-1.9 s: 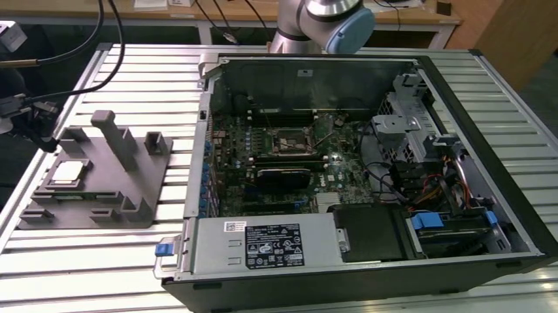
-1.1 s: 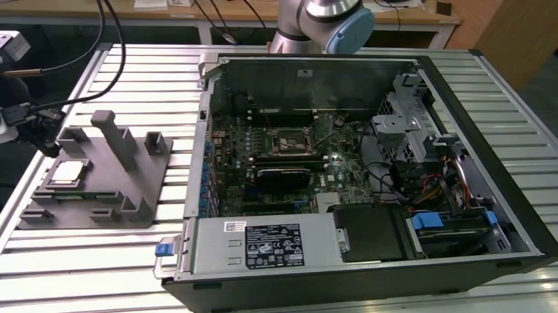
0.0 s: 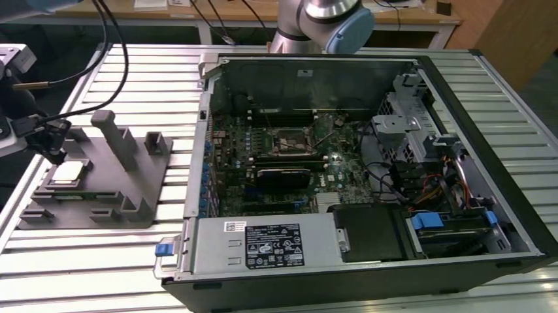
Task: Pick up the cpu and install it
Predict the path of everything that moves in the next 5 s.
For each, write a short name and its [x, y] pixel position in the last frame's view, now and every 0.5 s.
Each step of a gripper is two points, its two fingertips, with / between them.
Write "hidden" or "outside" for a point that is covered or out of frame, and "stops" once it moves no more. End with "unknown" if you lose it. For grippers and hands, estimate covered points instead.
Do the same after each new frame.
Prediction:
gripper: [61, 159]/[60, 159] [62, 163]/[62, 163] [64, 165]/[64, 165] [66, 168]/[66, 168] [66, 168]/[66, 168] [69, 168]/[63, 168] [75, 168]/[56, 168] [79, 167]/[51, 167] stops

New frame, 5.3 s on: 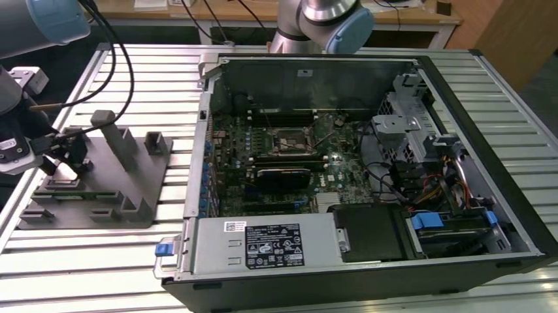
silver square CPU: [68, 171] [68, 171] [68, 171] [68, 171] [68, 171] [68, 171] [68, 171] [68, 171] [65, 169] [62, 167] [58, 163]

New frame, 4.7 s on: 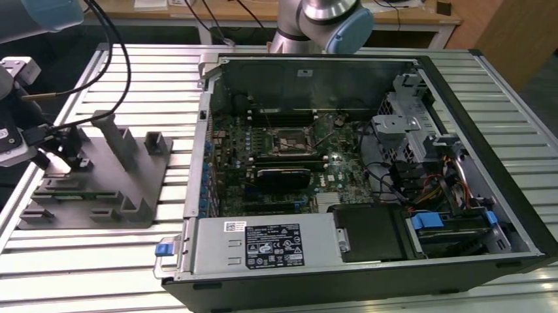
silver square CPU: [60, 165] [57, 162] [54, 159] [51, 156] [47, 153] [44, 150] [41, 147] [38, 144] [35, 141] [32, 138] [30, 136]
gripper: [76, 165]/[51, 165] [74, 162]/[49, 163] [71, 159]/[46, 160] [69, 157]/[43, 157] [66, 153]/[40, 153] [63, 149]/[37, 150] [59, 145]/[32, 145] [57, 142]/[30, 143] [55, 140]/[28, 140] [53, 137]/[25, 138] [51, 135]/[23, 136]

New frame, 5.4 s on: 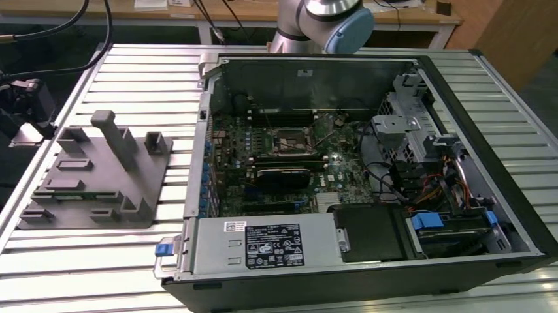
silver square CPU: [28, 135] [26, 133] [24, 130] [21, 128] [18, 125] [15, 121] [12, 117] [8, 113] [5, 108] [1, 103] [0, 99]
gripper: [50, 134]/[21, 134] [48, 132]/[20, 132] [46, 129]/[17, 130] [44, 127]/[15, 127] [41, 124]/[12, 124] [39, 121]/[9, 121] [36, 117]/[6, 118] [33, 113]/[2, 114] [29, 109]/outside [25, 105]/outside [20, 99]/outside

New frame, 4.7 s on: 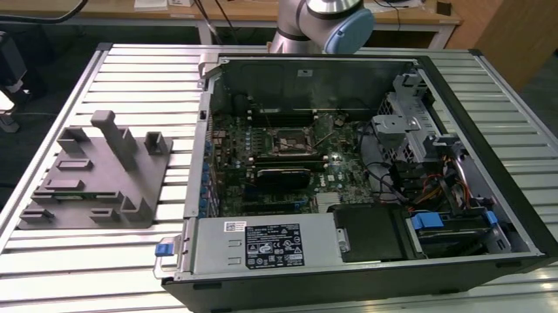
silver square CPU: [0, 102] [0, 97] [0, 94] hidden hidden hidden hidden hidden [0, 83] stops
gripper: [23, 103]/outside [18, 96]/outside [13, 89]/outside [8, 83]/outside [8, 83]/outside [10, 83]/outside [13, 83]/outside [16, 83]/outside [19, 83]/outside [22, 83]/outside [25, 83]/outside

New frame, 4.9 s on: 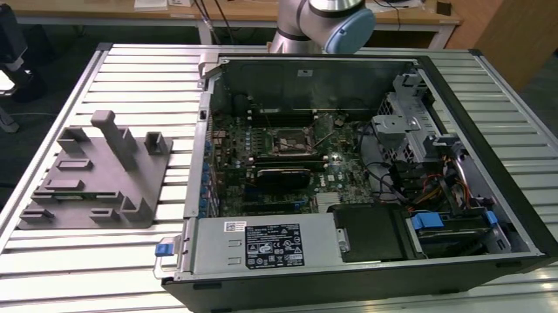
silver square CPU: [1, 83] [4, 82] [7, 82] [11, 82] [16, 82] [21, 82] [25, 82] [30, 82] [34, 82] [38, 82] [43, 81]
gripper: [24, 83]/outside [28, 83]/outside [32, 83]/outside [36, 82]/[3, 83] [41, 82]/[8, 83] [46, 82]/[13, 83] [51, 82]/[17, 83] [55, 82]/[22, 82] [59, 82]/[26, 82] [63, 82]/[30, 82] [67, 82]/[34, 82]

